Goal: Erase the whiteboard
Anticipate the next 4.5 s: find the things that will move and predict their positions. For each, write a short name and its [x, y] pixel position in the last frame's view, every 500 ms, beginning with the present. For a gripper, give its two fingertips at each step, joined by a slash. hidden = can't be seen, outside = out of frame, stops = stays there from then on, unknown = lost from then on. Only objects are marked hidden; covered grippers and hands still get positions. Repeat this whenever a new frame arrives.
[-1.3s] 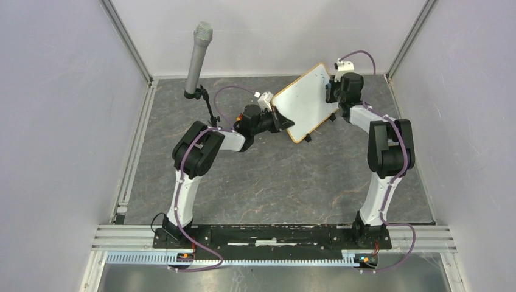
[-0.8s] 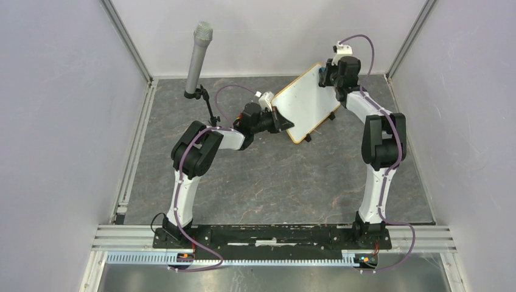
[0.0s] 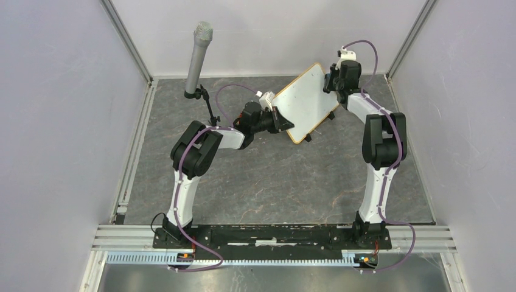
blue eraser: [327, 82] [313, 73] [315, 74] [314, 79] [312, 95] [324, 110] [330, 128] [309, 171] [303, 202] [303, 202]
robot's left gripper: [293, 126]/[293, 126] [293, 126]/[293, 126] [293, 126]/[293, 126] [293, 126]/[293, 126] [293, 126]/[293, 126] [290, 129]/[294, 129] [283, 139]/[291, 139] [258, 152]/[265, 158] [218, 154]/[227, 165] [185, 138]/[198, 153]
robot's right gripper: [328, 80]/[329, 80] [314, 71]/[316, 71] [314, 70]/[316, 70] [316, 74]/[318, 73] [310, 90]/[312, 89] [348, 108]/[350, 108] [333, 123]/[335, 123] [305, 185]/[307, 184] [293, 192]/[310, 177] [333, 136]/[360, 121]

